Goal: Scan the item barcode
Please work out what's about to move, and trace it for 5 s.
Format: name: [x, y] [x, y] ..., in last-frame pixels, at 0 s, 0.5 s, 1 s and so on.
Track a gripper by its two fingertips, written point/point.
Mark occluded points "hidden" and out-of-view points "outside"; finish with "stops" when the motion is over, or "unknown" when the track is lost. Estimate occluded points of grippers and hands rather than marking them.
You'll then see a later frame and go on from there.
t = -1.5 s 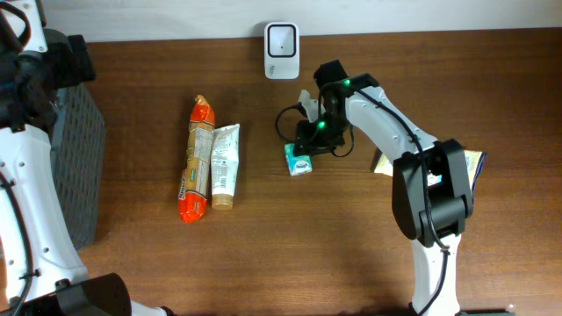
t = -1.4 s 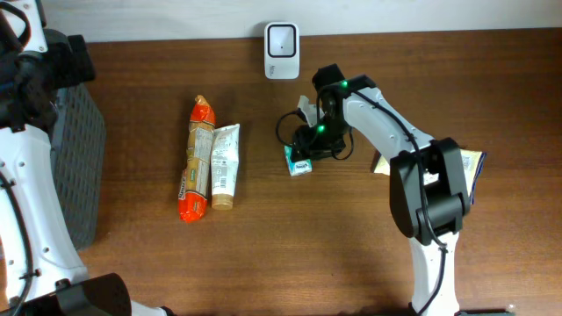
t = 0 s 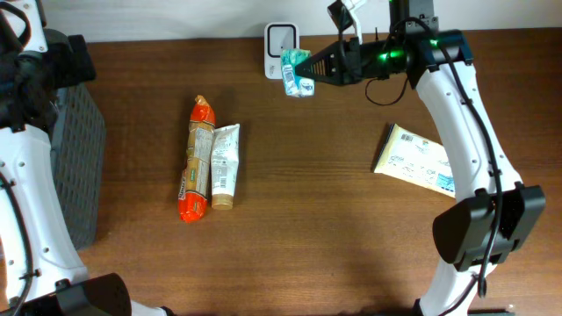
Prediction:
small teal tissue pack: [297, 73] [281, 39] [291, 41] [284, 38] [397, 131] hidden hidden hidden [442, 168] stops
white tube with gold cap: [225, 166] [225, 166] [225, 166] [225, 166] [225, 166] [237, 169] [256, 175] [276, 181] [280, 189] [287, 184] [312, 141]
robot's right gripper: [297, 72]/[297, 72] [277, 37]/[278, 36] [290, 36]/[290, 36] [280, 33]/[281, 32] [375, 124]/[376, 124] [396, 116]/[430, 131] [217, 139]/[241, 135] [309, 153]/[309, 153] [286, 180]/[291, 150] [280, 189]/[280, 187] [317, 152]/[331, 152]

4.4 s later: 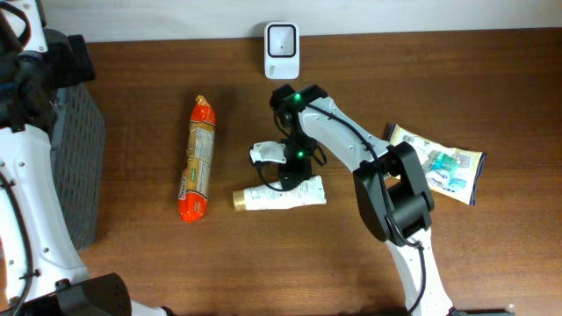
small teal tissue pack: [442, 168] [442, 168] [442, 168] hidden hidden hidden [442, 168] [442, 168] hidden [493, 169] [493, 169]
white tube with gold cap: [281, 195] [311, 140] [319, 144] [319, 144] [283, 135] [304, 49] [299, 37] [299, 43] [366, 142] [414, 167] [422, 167]
orange spaghetti packet: [197, 160] [197, 160] [197, 160] [197, 160] [197, 160] [197, 160] [197, 160] [197, 160] [197, 160] [197, 160] [234, 161]
cream pouch with blue edges: [429, 163] [429, 163] [429, 163] [429, 163] [429, 163] [429, 163] [429, 163] [429, 163] [436, 163] [473, 165] [482, 166]
robot's right gripper: [284, 188]/[284, 183] [317, 141]/[317, 141] [341, 128]/[365, 130] [313, 146]/[329, 153] [285, 140]/[285, 140] [304, 54]/[305, 54] [307, 37]/[307, 37] [305, 44]/[305, 43] [360, 167]/[360, 167] [347, 124]/[375, 126] [191, 166]/[212, 160]

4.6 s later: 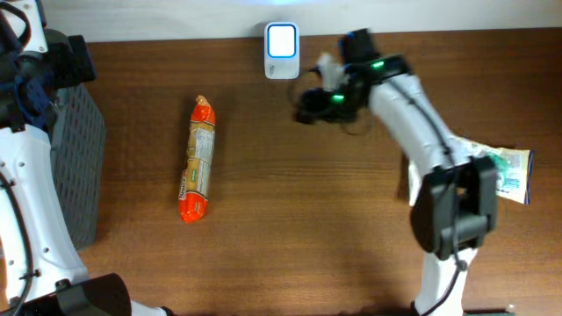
orange spaghetti packet: [197, 160] [243, 161] [272, 164] [277, 171] [273, 175] [282, 160] [273, 145] [273, 145] [271, 145] [271, 145] [289, 146]
robot's right gripper: [288, 116]/[314, 115] [201, 163]/[202, 162] [286, 165]/[288, 164] [281, 142]/[312, 132] [275, 189]/[276, 189] [294, 167]/[294, 166] [241, 130]/[259, 108] [249, 142]/[274, 154] [269, 150]/[288, 158] [247, 145]/[261, 145] [219, 163]/[234, 161]

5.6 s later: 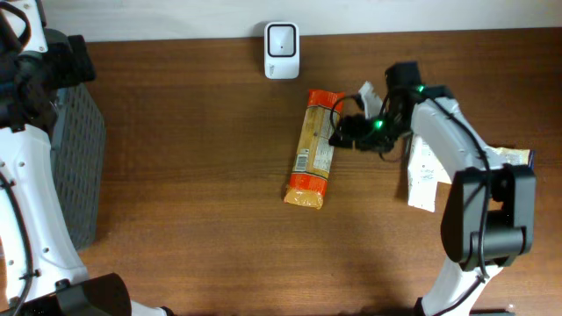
orange spaghetti packet: [314, 148] [309, 155] [295, 177] [282, 183] [287, 183] [288, 182] [289, 179] [325, 88] [311, 41] [280, 35] [263, 35]
robot's right gripper: [331, 143]/[355, 146] [305, 138]/[317, 143] [298, 166]/[299, 166] [270, 181]/[282, 176] [264, 179]/[286, 167] [272, 169]/[297, 155] [278, 175]/[279, 174] [375, 59]/[375, 59] [338, 35]/[338, 35] [272, 27]/[272, 27] [256, 45]/[256, 45]

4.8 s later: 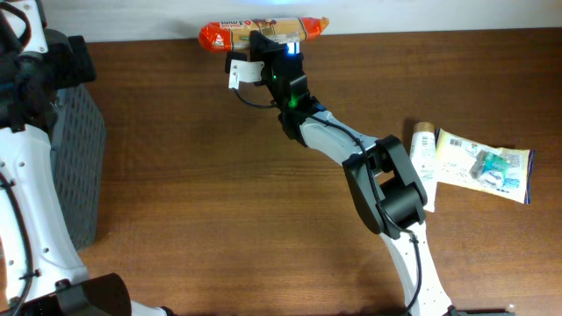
orange spaghetti packet: [263, 33] [263, 37] [325, 59] [424, 144] [438, 155] stops
robot's left gripper: [27, 60]/[84, 49] [27, 60]/[84, 49] [27, 59]/[83, 49] [27, 60]/[84, 49] [27, 60]/[84, 49] [27, 59]/[84, 49] [27, 60]/[84, 49] [44, 54]/[100, 46] [125, 127]/[181, 139] [136, 197]/[186, 201] [135, 198]/[184, 201]
robot's right gripper: [252, 35]/[252, 34] [252, 40]/[252, 40] [343, 70]/[343, 70] [419, 132]/[455, 132] [438, 136]/[500, 129] [435, 148]/[495, 142] [407, 188]/[450, 189] stops

